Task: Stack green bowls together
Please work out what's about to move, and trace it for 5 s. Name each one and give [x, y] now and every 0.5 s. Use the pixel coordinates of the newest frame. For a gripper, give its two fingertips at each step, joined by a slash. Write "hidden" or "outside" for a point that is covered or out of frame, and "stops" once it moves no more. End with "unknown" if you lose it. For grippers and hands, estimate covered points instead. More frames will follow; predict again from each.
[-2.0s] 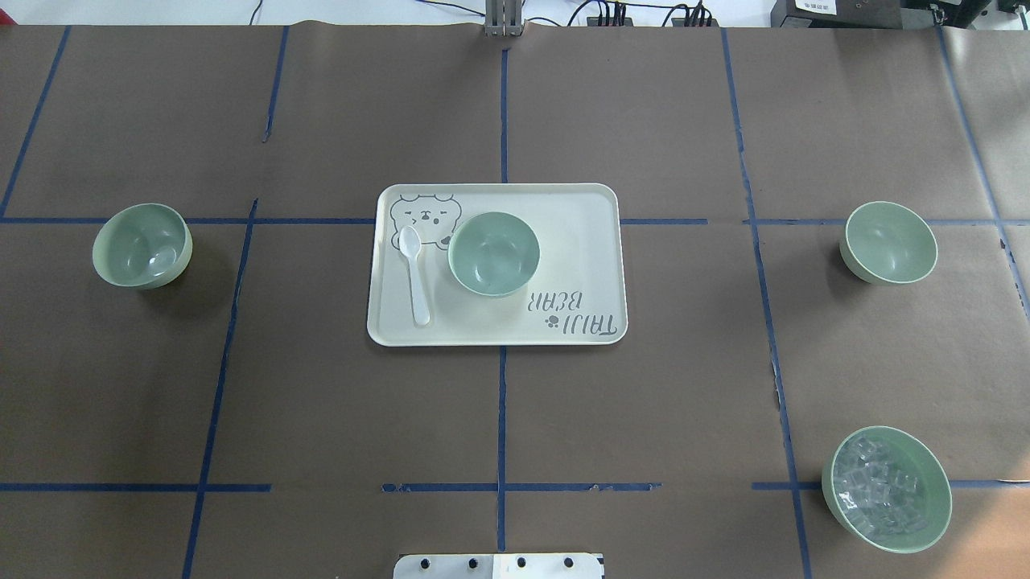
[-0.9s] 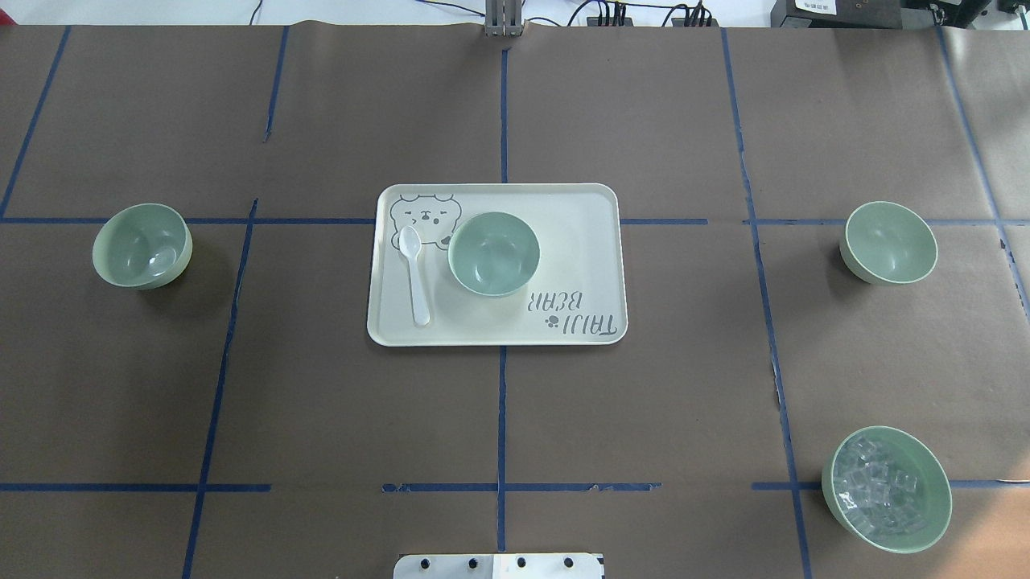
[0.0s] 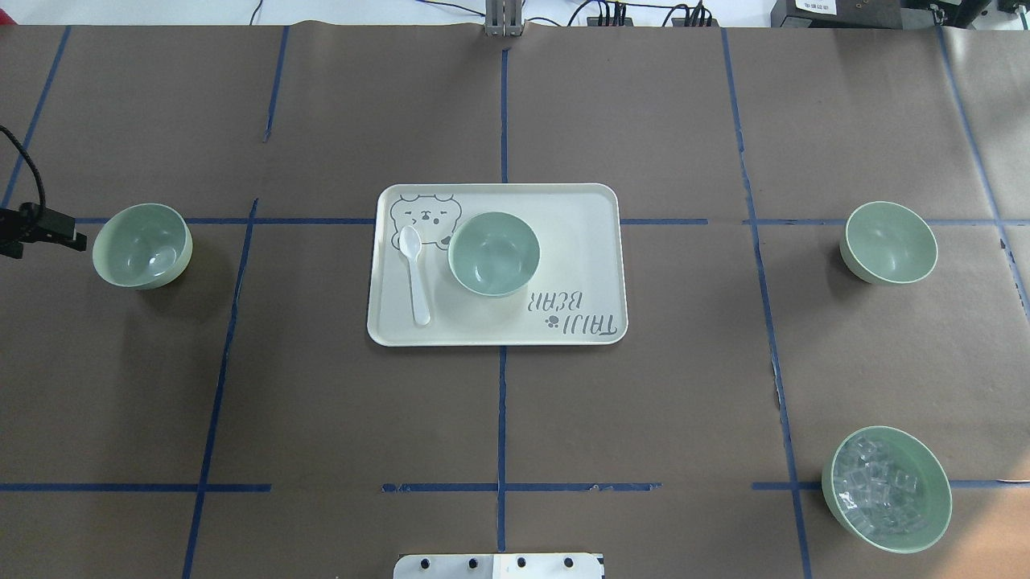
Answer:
pale green bowl: [142, 246] [142, 246] [142, 246] [147, 244] [159, 229] [179, 189] [200, 151] [208, 141] [258, 135] [366, 182] [432, 208]
pale green bowl: [888, 243] [888, 243] [888, 243] [888, 243] [888, 243] [888, 243] [888, 243] [888, 243] [879, 251] [886, 231] [879, 216]
robot's left gripper: [34, 257]/[92, 250] [62, 258]/[119, 250] [80, 250]/[122, 245] [106, 251]/[109, 250] [116, 240]/[119, 240] [139, 189]/[142, 189] [154, 166]/[157, 165] [160, 159]/[164, 158] [206, 154]/[209, 152] [320, 203]/[323, 201] [410, 236]/[413, 234]
robot's right gripper: outside outside outside outside outside [950, 215]/[1008, 217] [919, 243]/[972, 242] [912, 249]/[950, 248] [912, 254]/[914, 254] [917, 237]/[919, 238] [907, 219]/[909, 219]

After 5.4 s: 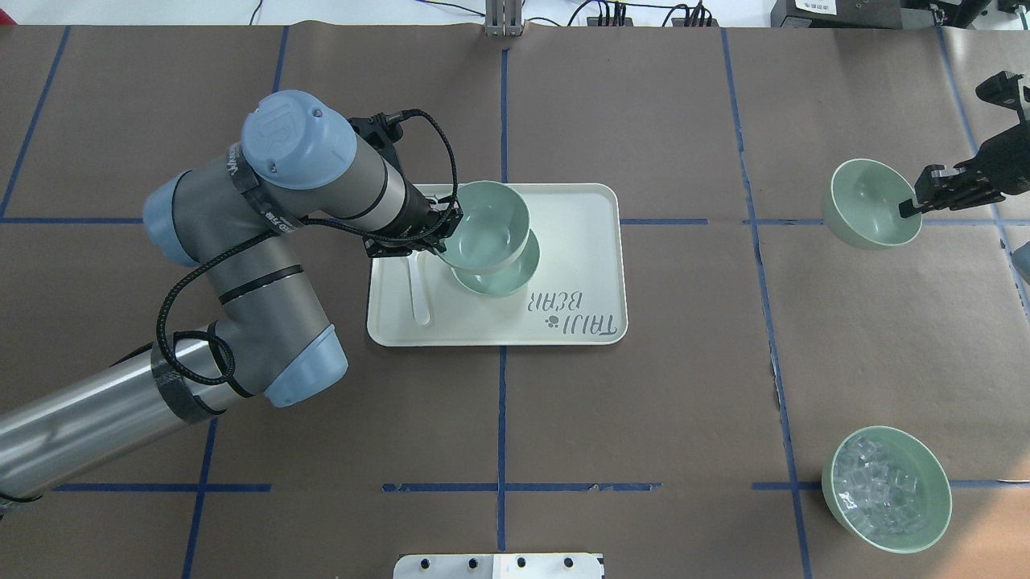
pale green bowl: [481, 227] [486, 237] [491, 248] stops
pale green bowl: [872, 204] [869, 200] [865, 196] [838, 171] [690, 161] [574, 188] [531, 211] [513, 227] [496, 243] stops
robot's left gripper: [435, 246]/[438, 245] [441, 246]/[444, 245] [435, 255]/[456, 246] [404, 243]/[459, 220] [314, 191]/[375, 176] [211, 152]/[276, 147] [149, 131]/[216, 130] [143, 128]/[210, 129] [143, 128]/[210, 128] [125, 131]/[193, 131] [30, 126]/[98, 132]
robot's right gripper: [902, 212]/[904, 213] [901, 211]/[903, 211] [898, 207]/[900, 208] [855, 172]/[857, 172] [705, 169]/[707, 170] [594, 206]/[596, 206] [552, 222]/[554, 222] [539, 234]/[545, 235] [520, 222]/[563, 230] [556, 193]/[614, 207] [697, 192]/[760, 191]

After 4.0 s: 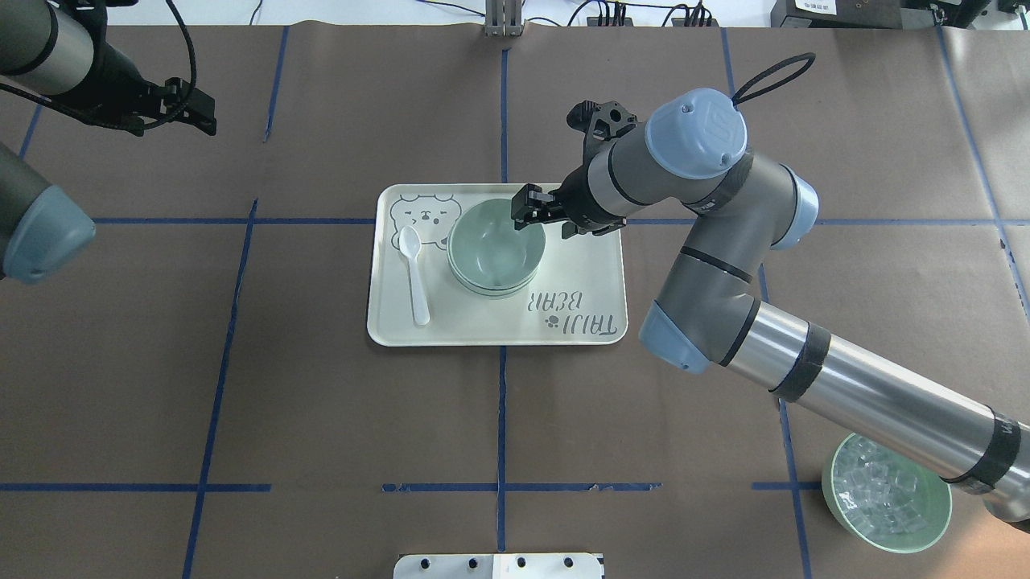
robot's left gripper: [143, 128]/[210, 128] [128, 131]/[196, 130] [38, 126]/[106, 132] outside outside outside outside stops
robot's right gripper: [520, 223]/[562, 231] [550, 196]/[607, 209] [687, 190]/[750, 191] [868, 210]/[927, 196] outside outside outside outside outside stops

